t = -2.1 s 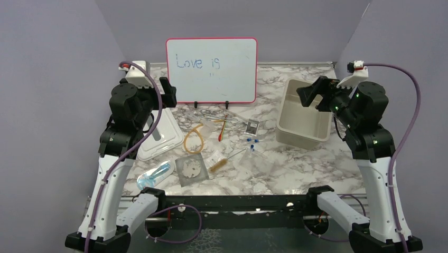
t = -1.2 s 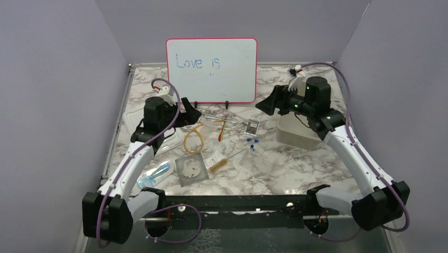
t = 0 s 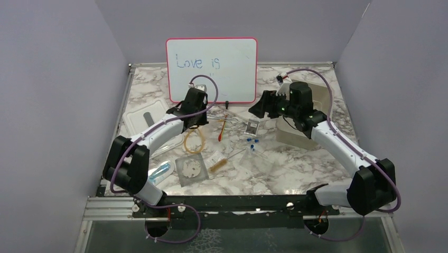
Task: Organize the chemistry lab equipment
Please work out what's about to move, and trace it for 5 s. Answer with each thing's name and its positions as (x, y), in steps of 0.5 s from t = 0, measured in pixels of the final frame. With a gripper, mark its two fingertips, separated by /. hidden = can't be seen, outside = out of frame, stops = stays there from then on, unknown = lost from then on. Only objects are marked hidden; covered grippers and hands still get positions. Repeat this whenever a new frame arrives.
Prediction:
clear plastic funnel: (207, 129) (211, 123) (220, 123) (222, 123) (221, 123) (232, 116) (260, 97) hidden hidden (297, 114) (297, 114)
robot's left gripper: (204, 120)/(205, 120) (213, 113)/(213, 113) (223, 114)/(223, 114) (223, 116)/(223, 116) (222, 116)/(222, 116) (211, 106)/(226, 103) (200, 92)/(219, 91) (207, 93)/(225, 93) (206, 87)/(224, 86) (203, 90)/(222, 89) (210, 114)/(222, 113)
robot's right gripper: (250, 110)/(261, 108) (239, 121)/(246, 114) (226, 129)/(230, 121) (222, 126)/(224, 121) (219, 124)/(220, 121) (224, 119)/(224, 119) (270, 81)/(270, 81) (299, 98)/(299, 98) (292, 104)/(294, 105) (292, 98)/(299, 101) (277, 85)/(284, 87)

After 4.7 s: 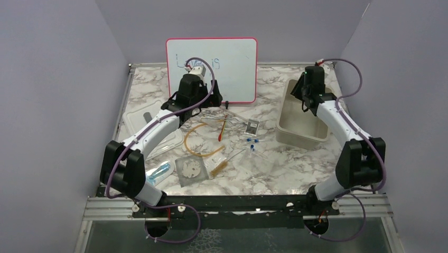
clear graduated cylinder: (195, 117) (195, 117) (196, 118) (197, 120) (222, 102) (227, 98) (243, 101) (266, 109) (289, 117) (301, 124) (306, 126)
robot's left gripper: (203, 98)/(222, 98) (204, 123)/(216, 119) (194, 121)/(202, 116) (195, 116)/(197, 114) (222, 100)/(224, 99) (231, 95)/(232, 94) (229, 96)/(236, 91) (211, 85)/(224, 81) (208, 94)/(223, 91) (209, 93)/(224, 89) (206, 89)/(222, 86)
robot's right gripper: (295, 90)/(301, 93) (257, 94)/(264, 95) (255, 97)/(261, 98) (248, 101)/(255, 101) (230, 110)/(236, 109) (227, 104)/(231, 105) (228, 105)/(229, 105) (261, 87)/(263, 87) (290, 112)/(292, 113) (305, 124)/(307, 124) (302, 126)/(311, 129)

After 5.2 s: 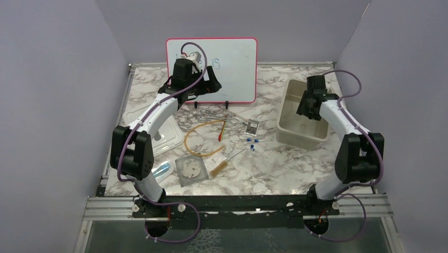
metal crucible tongs: (214, 117) (214, 117) (214, 117) (214, 117) (213, 117) (212, 121) (212, 109) (211, 112) (210, 110) (208, 104) (211, 103)
robot's left gripper: (204, 88)/(220, 86) (204, 101)/(219, 98) (202, 114)/(214, 111) (187, 118)/(198, 112) (188, 117)/(198, 112) (187, 118)/(199, 110) (194, 115)/(206, 103) (203, 108)/(208, 100) (205, 101)/(206, 101) (208, 96)/(208, 96) (215, 94)/(215, 94)
robot's right gripper: (302, 114)/(312, 117) (272, 93)/(282, 95) (230, 119)/(237, 117) (230, 121)/(232, 119) (229, 125)/(231, 124) (230, 128)/(230, 127) (224, 118)/(224, 118) (216, 120)/(216, 120) (213, 119)/(213, 119) (211, 116)/(217, 112) (208, 111)/(215, 107)

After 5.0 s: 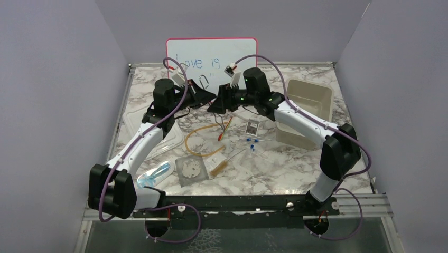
metal crucible tongs: (211, 103) (212, 103) (221, 96) (243, 84) (287, 79) (312, 95) (311, 108) (310, 116) (309, 117) stops
robot's left gripper: (215, 94)/(215, 94) (215, 95)/(215, 95) (210, 89)/(220, 86) (208, 74)/(221, 73) (208, 77)/(221, 76) (212, 78)/(225, 75) (216, 73)/(229, 69) (214, 68)/(226, 64) (213, 68)/(225, 64) (207, 78)/(221, 73) (202, 96)/(214, 92)
robot's right gripper: (208, 111)/(215, 107) (206, 113)/(208, 112) (214, 107)/(217, 105) (232, 92)/(235, 91) (286, 81)/(289, 81) (304, 105)/(308, 106) (309, 116)/(313, 117) (308, 121)/(312, 122) (307, 118)/(315, 120) (306, 88)/(315, 91) (244, 99)/(251, 98)

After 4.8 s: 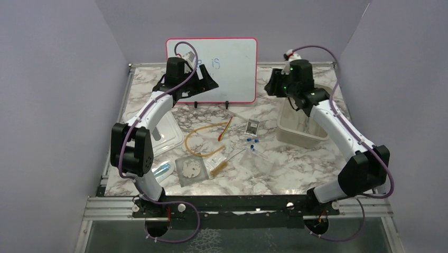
thin white rod: (234, 114) (234, 114) (234, 114) (235, 116) (237, 118) (240, 100) (256, 97) (279, 106) (302, 115) (307, 119) (306, 122)
robot's left gripper: (205, 90)/(217, 85) (196, 94)/(209, 90) (195, 94)/(208, 91) (195, 94)/(208, 91) (195, 94)/(208, 91) (193, 92)/(207, 89) (193, 91)/(207, 89) (197, 91)/(211, 88) (201, 85)/(214, 83) stops
robot's right gripper: (266, 88)/(275, 88) (240, 111)/(246, 109) (239, 119)/(242, 118) (237, 120)/(240, 118) (239, 119)/(239, 119) (240, 102)/(240, 102) (272, 80)/(272, 80) (311, 98)/(311, 99) (307, 115)/(308, 115) (307, 124)/(309, 124) (307, 97)/(316, 101)

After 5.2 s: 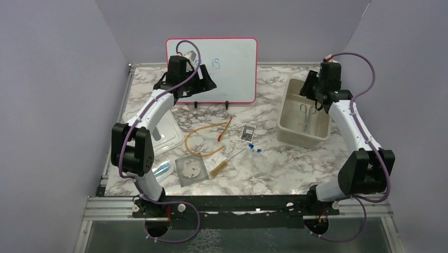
colored plastic spatula set: (225, 129) (225, 129) (225, 129) (225, 129) (225, 129) (225, 129) (223, 130) (229, 116) (235, 104) (241, 99) (250, 94)
robot's left gripper: (203, 89)/(216, 86) (200, 100)/(215, 96) (211, 113)/(222, 111) (219, 129)/(226, 130) (220, 129)/(226, 131) (222, 134)/(226, 135) (223, 134)/(223, 134) (229, 129)/(229, 129) (236, 107)/(236, 107) (241, 104)/(241, 104) (231, 99)/(241, 101)
robot's right gripper: (301, 91)/(310, 94) (252, 108)/(262, 107) (245, 126)/(253, 126) (249, 127)/(257, 128) (250, 125)/(257, 126) (251, 124)/(258, 124) (252, 121)/(258, 122) (245, 114)/(252, 116) (242, 100)/(250, 104) (239, 97)/(242, 99) (247, 94)/(247, 94)

